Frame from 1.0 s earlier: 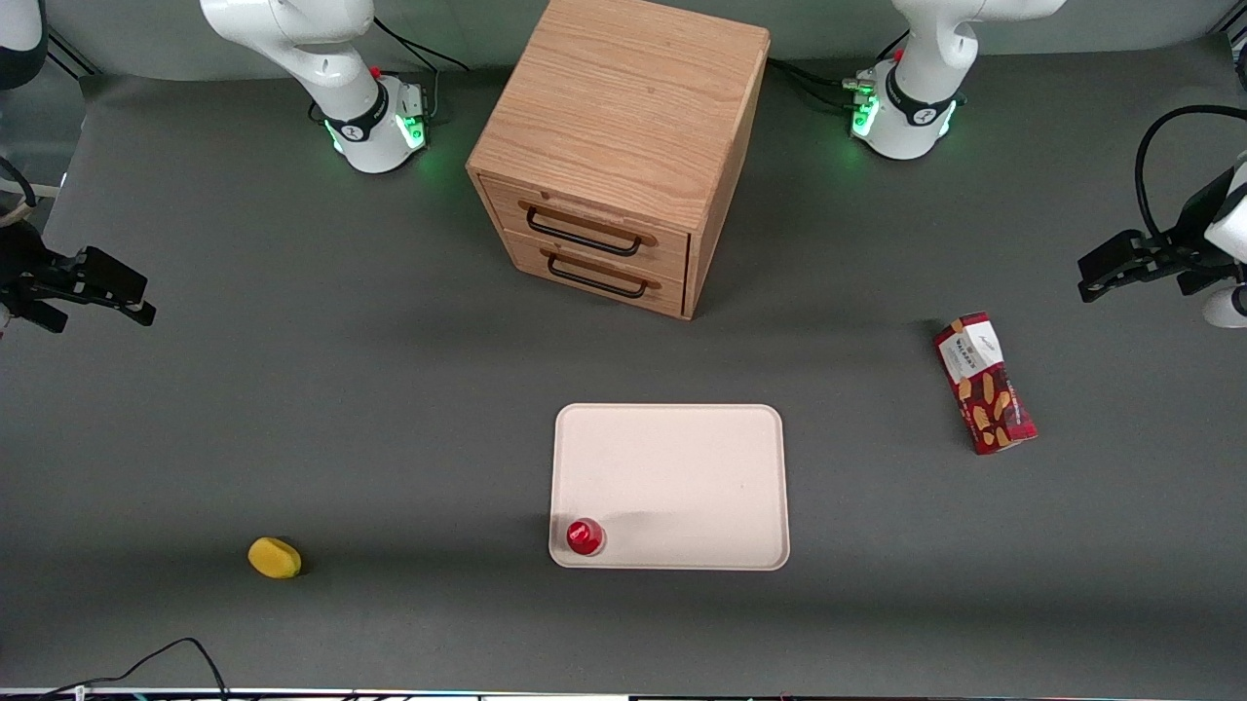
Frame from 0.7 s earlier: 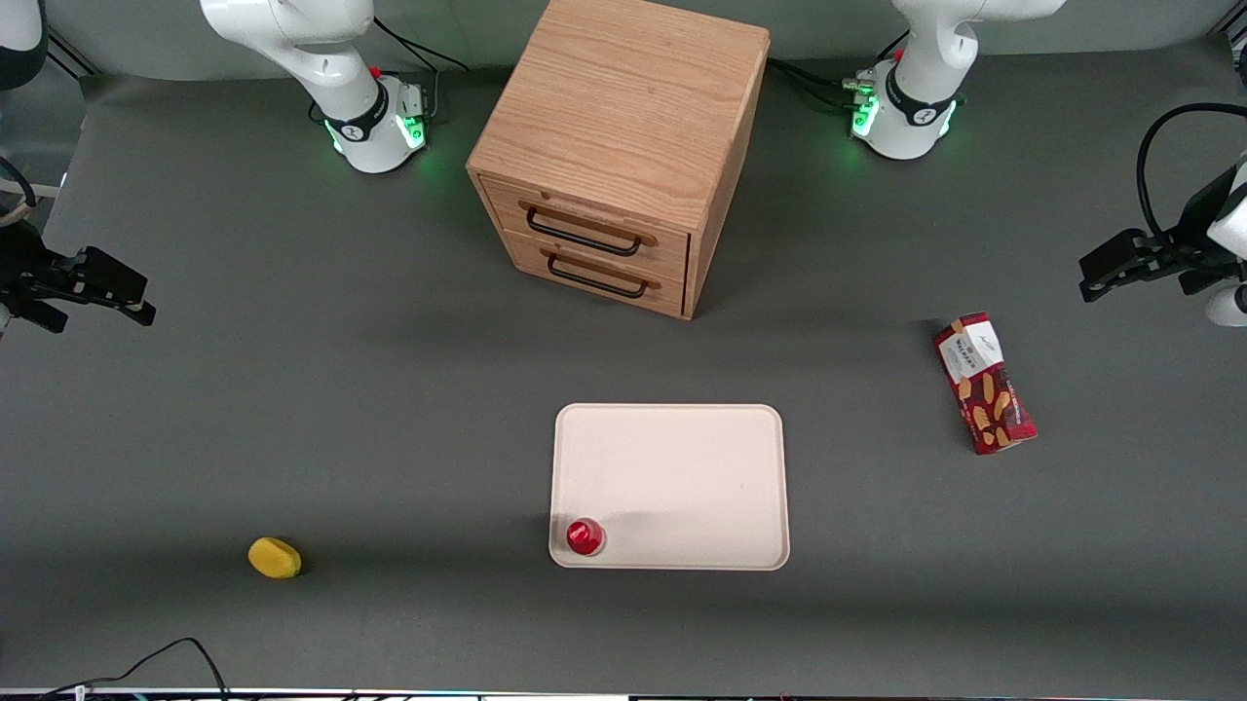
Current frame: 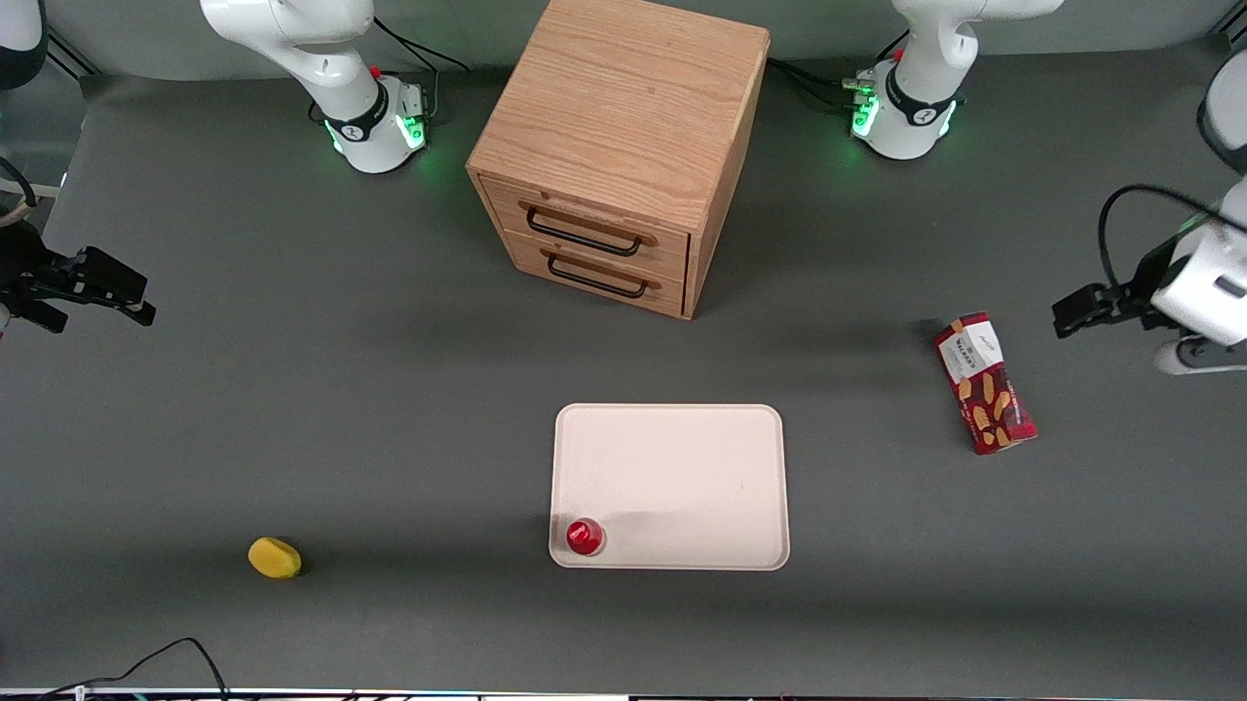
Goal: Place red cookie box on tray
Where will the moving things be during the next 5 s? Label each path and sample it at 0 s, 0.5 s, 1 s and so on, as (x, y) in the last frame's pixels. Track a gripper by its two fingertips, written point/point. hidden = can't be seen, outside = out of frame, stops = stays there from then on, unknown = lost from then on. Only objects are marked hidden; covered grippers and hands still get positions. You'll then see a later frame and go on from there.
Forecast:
red cookie box: (986, 384) (986, 384) (986, 384) (986, 384) (987, 382) (1002, 363) (1063, 298) (987, 299) (833, 345) (792, 386) (772, 427)
gripper: (1062, 330)/(1141, 323) (1023, 352)/(1087, 343) (986, 371)/(1043, 362) (971, 391)/(1024, 382) (973, 399)/(1002, 395) (989, 393)/(993, 393) (1072, 306)/(1076, 306) (1037, 299)/(1042, 299) (842, 362)/(847, 361) (746, 432)/(750, 431) (745, 469)/(748, 468)

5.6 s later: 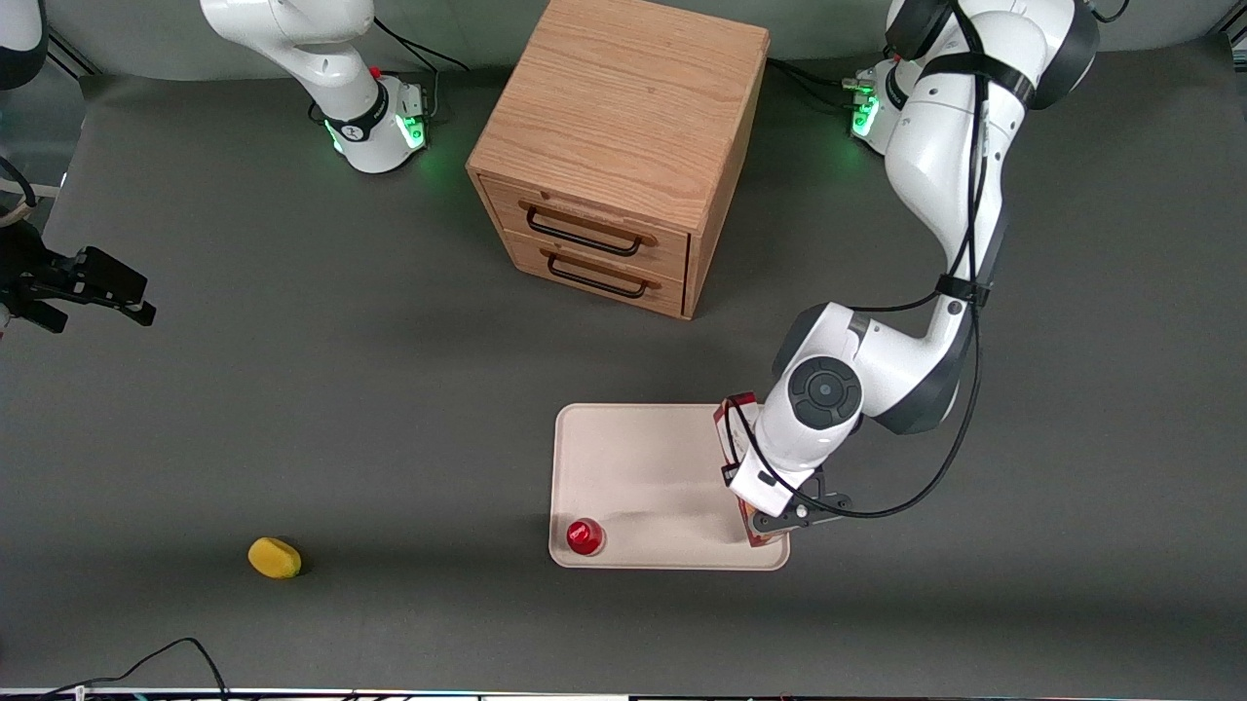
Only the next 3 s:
gripper: (756, 483)/(759, 483) (768, 502)/(771, 501) (760, 504)/(772, 501) (748, 497)/(801, 483) (797, 434)/(864, 420) (941, 371)/(1021, 366) (1073, 305)/(1158, 302)

